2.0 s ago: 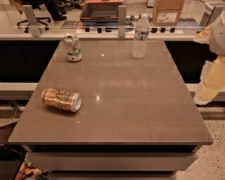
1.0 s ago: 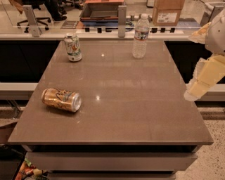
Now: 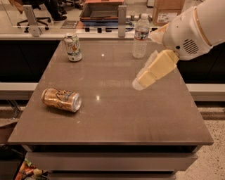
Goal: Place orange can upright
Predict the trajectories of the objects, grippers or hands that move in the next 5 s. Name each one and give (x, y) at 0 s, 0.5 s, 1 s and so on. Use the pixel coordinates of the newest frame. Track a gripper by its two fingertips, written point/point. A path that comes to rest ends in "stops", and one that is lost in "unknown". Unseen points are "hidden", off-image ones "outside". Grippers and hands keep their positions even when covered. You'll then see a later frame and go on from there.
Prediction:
robot gripper: (136, 86)/(146, 67) (113, 84)/(122, 64) (100, 82)/(109, 62) (93, 81)/(101, 61) (85, 79)/(93, 59) (70, 94)/(78, 70) (59, 110)/(68, 82) (55, 114)/(64, 85) (51, 115)/(59, 85) (49, 117)/(58, 86) (49, 117)/(61, 86)

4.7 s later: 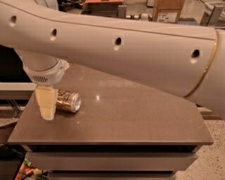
orange can: (61, 101) (61, 101) (61, 101) (61, 100) (62, 100) (61, 101) (62, 101) (62, 100) (62, 100) (64, 98) (68, 91)
robot gripper: (48, 118)/(58, 86) (49, 116)/(63, 85) (48, 115)/(66, 85) (47, 117)/(69, 86) (46, 119)/(69, 88) (55, 112)/(67, 91) (59, 109)/(67, 94) (60, 108)/(66, 95) (60, 108)/(67, 95) (62, 107)/(69, 93) (66, 101)/(72, 87)

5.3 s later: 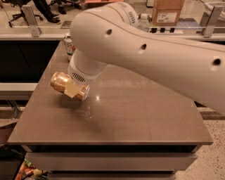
orange can: (70, 86) (69, 79) (64, 69) (55, 68) (48, 70) (46, 74) (45, 79) (45, 82) stops
robot gripper: (69, 96)/(75, 83) (68, 89)/(73, 75) (63, 79)/(69, 65) (55, 79)/(62, 64) (49, 82)/(56, 66) (46, 85)/(54, 69) (46, 89)/(53, 74) (44, 92)/(52, 78) (44, 94)/(51, 81) stops

